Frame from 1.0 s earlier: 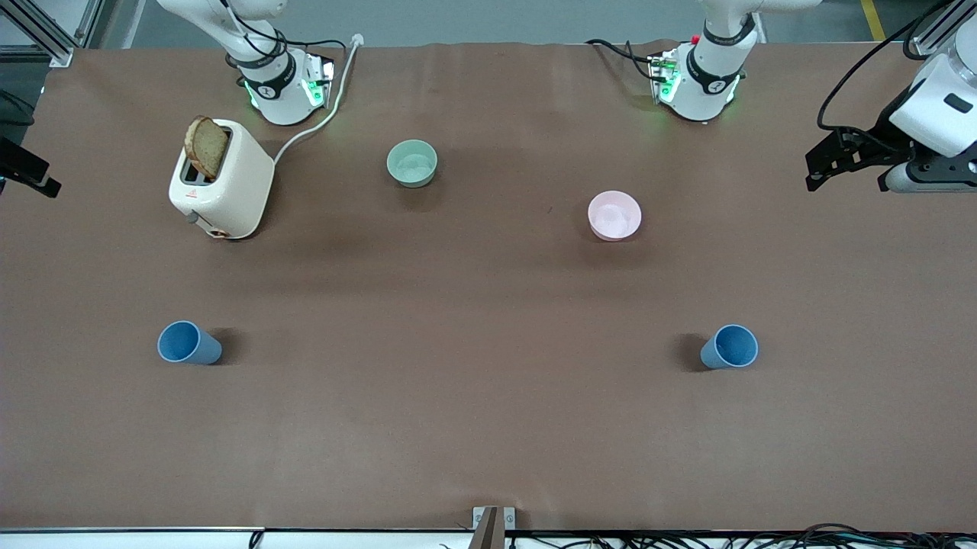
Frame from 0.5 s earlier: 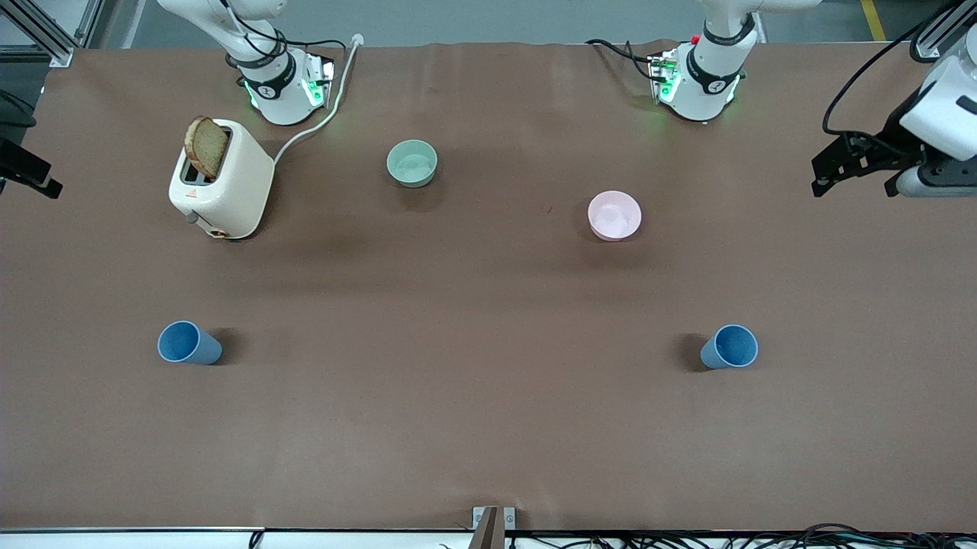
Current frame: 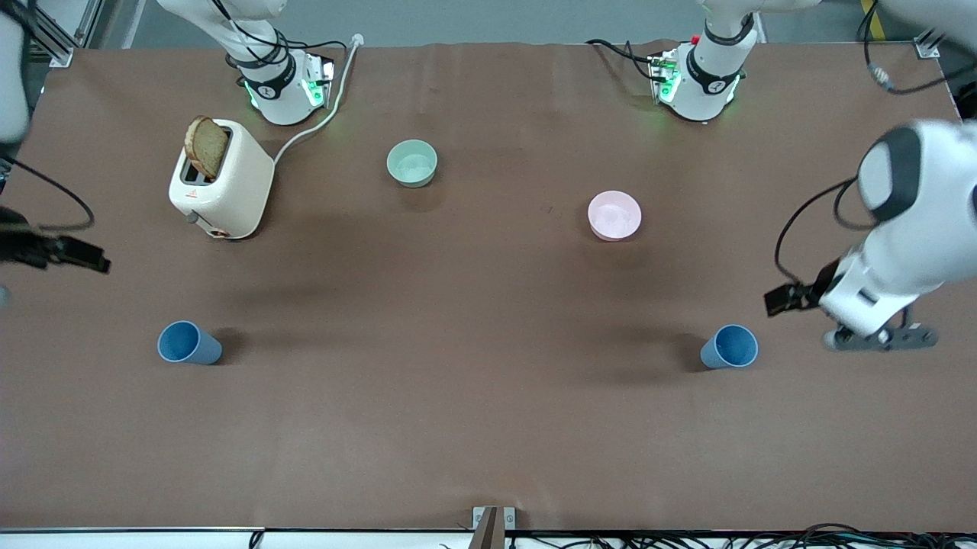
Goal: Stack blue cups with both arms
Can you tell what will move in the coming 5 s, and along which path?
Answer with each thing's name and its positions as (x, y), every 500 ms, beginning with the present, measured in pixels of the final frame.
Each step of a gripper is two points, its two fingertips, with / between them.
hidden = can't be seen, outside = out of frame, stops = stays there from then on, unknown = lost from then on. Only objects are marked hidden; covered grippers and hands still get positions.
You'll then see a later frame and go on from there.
blue cup: (189, 343) (189, 343) (189, 343) (184, 340) (178, 337) (188, 333) (326, 299) (465, 238) (500, 237) (507, 246) (505, 251)
blue cup: (730, 348) (730, 348) (730, 348) (654, 322) (562, 291) (505, 272) stops
robot's left gripper: (771, 313)/(824, 311) (742, 342)/(786, 339) (736, 343)/(759, 341) (736, 347)/(739, 346) (595, 296)/(597, 296) (514, 263)/(517, 262) (518, 291)/(544, 282) (715, 293)/(770, 274) (818, 223)/(887, 213) (828, 202)/(895, 196) (820, 201)/(887, 196)
robot's right gripper: (50, 265)/(106, 269) (110, 335)/(158, 334) (134, 347)/(179, 344) (163, 348)/(180, 347) (164, 345)/(165, 345) (160, 335)/(162, 335) (303, 308)/(305, 308) (450, 234)/(452, 234) (487, 244)/(489, 244) (487, 250)/(488, 250) (483, 255)/(485, 255)

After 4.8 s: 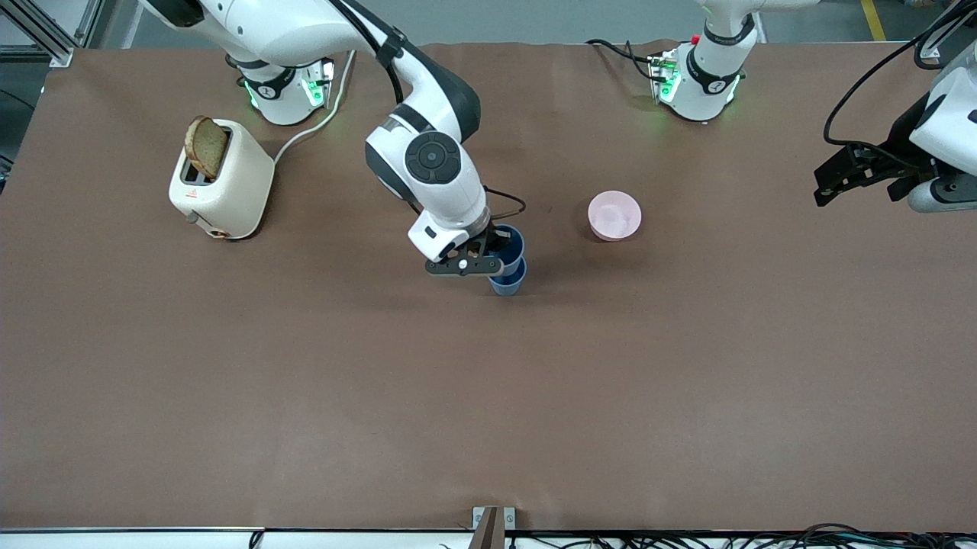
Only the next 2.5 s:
robot's right gripper: (484, 254)/(486, 254) (485, 257)/(487, 257) (486, 260)/(495, 259) (431, 264)/(475, 264) (197, 238)/(257, 253) (8, 196)/(72, 204)

